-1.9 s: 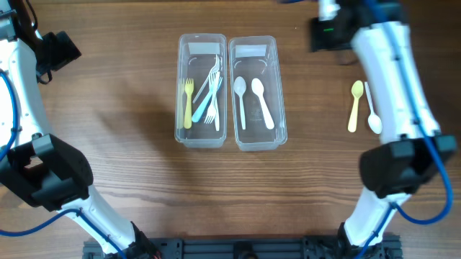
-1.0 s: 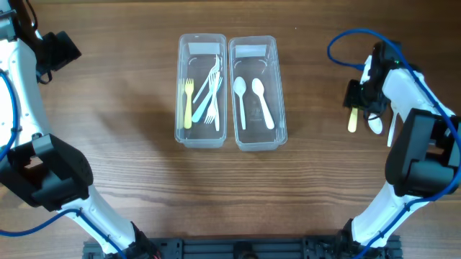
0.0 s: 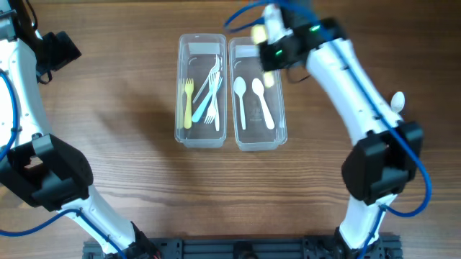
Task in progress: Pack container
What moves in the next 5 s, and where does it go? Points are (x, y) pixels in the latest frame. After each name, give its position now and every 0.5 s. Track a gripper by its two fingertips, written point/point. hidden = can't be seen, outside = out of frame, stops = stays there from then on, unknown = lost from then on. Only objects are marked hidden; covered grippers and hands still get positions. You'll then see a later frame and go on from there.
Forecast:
yellow plastic spoon: (263, 54) (260, 79) (259, 89) stops
white plastic spoon: hidden (372, 112) (372, 112) (372, 112) (371, 112) (368, 112) (366, 112) (372, 93) (293, 63) (254, 96) (249, 105)
right gripper: (261, 57)/(267, 55) (297, 46)/(314, 45) (342, 75)/(359, 75) (366, 106)/(375, 107) (367, 104)/(374, 104) (364, 70)/(376, 71) (363, 96)/(371, 96) (369, 86)/(375, 87) (290, 60)/(295, 59) (261, 65)/(272, 61) (364, 62)/(379, 63)

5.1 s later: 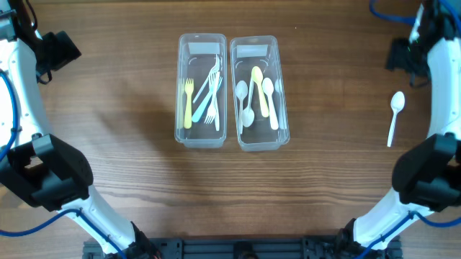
white plastic spoon: (395, 116) (395, 116) (395, 117) (352, 59) (254, 68) (251, 86) stops
right gripper: (390, 60)/(406, 63) (395, 109)/(408, 114) (393, 113)/(400, 115) (350, 58)/(356, 58) (253, 73)/(259, 71) (244, 81)/(258, 77) (277, 26)/(311, 23) (305, 16)/(349, 14) (359, 82)/(421, 76) (332, 128)/(381, 123) (324, 132)/(370, 128)

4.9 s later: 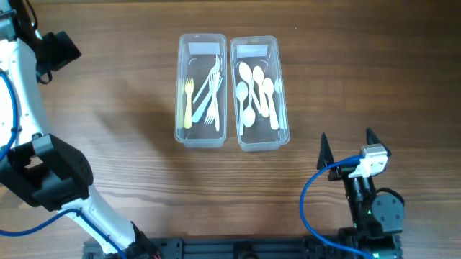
left gripper: (73, 58)/(50, 68) (73, 58)/(50, 68) (70, 56)/(46, 68) (54, 50)/(24, 68) (41, 55)/(5, 82) (58, 99)/(17, 139) (119, 120)/(87, 137) (129, 128)/(100, 143) (138, 134)/(104, 146) (142, 136)/(100, 143) (142, 136)/(100, 143)

